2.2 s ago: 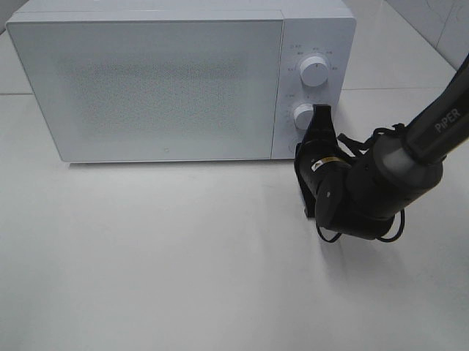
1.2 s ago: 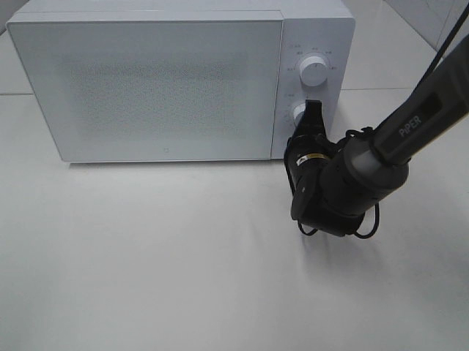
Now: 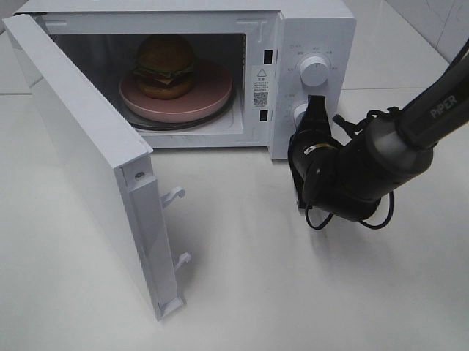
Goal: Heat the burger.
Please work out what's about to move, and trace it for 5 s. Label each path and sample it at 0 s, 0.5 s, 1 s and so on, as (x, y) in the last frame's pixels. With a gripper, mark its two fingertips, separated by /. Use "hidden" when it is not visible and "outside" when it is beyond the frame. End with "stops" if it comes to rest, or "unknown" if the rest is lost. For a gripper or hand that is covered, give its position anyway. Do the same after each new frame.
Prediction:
right gripper: (298, 138)/(298, 143) (295, 152)/(296, 157) (295, 182)/(299, 186) (327, 208)/(332, 217) (328, 192)/(332, 200) (324, 181)/(329, 190) (310, 183)/(312, 187) (292, 175)/(292, 182) (261, 134)/(259, 158) (232, 112)/(232, 149) (212, 103)/(213, 143)

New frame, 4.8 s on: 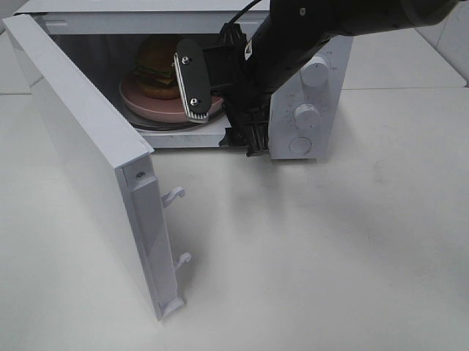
pink plate: (176, 91) (176, 91) (176, 91) (176, 91) (176, 91) (179, 93) (182, 96) (181, 103) (177, 114) (175, 117) (197, 137)
burger: (165, 67) (165, 67) (165, 67) (165, 67) (166, 67) (169, 69) (172, 70) (171, 77) (167, 88) (164, 93) (185, 108)
right gripper: (218, 105)/(220, 144) (202, 102)/(203, 143) (188, 99)/(191, 141) (184, 101)/(186, 137) (181, 103)/(183, 134) (182, 110)/(183, 132) (183, 117)/(184, 130) (189, 125)/(189, 135) (196, 135)/(197, 143) (205, 136)/(206, 144) (237, 157)/(237, 165)

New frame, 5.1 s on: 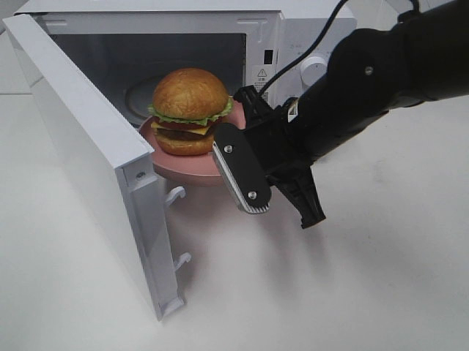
pink plate: (202, 142) (247, 156) (308, 190) (396, 196) (468, 181) (468, 230) (468, 237) (468, 243) stops
burger: (190, 112) (236, 121) (289, 146) (384, 150) (468, 143) hidden hidden hidden hidden hidden hidden
right gripper: (244, 162)/(245, 170) (286, 189)/(287, 197) (344, 242)/(350, 257) (429, 241)/(434, 254) (468, 220)/(468, 231) (468, 243)/(468, 255) (450, 249)/(450, 262) (432, 255)/(431, 268) (434, 244)/(420, 279) (432, 230)/(421, 265) (440, 222)/(441, 262)

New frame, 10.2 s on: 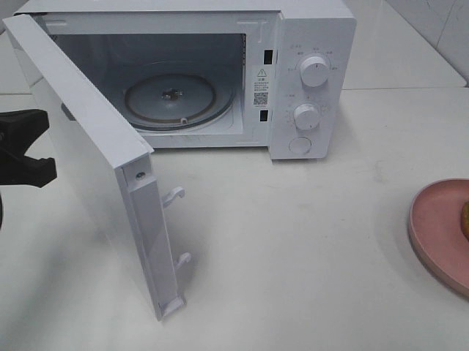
white microwave door: (98, 161) (138, 130) (149, 103) (150, 92) stops
left gripper: (47, 118)/(54, 169) (109, 105)/(119, 149) (177, 73)/(199, 107) (231, 64)/(260, 93) (233, 80)/(261, 103) (222, 102)/(248, 117) (178, 118)/(194, 148) outside outside outside outside

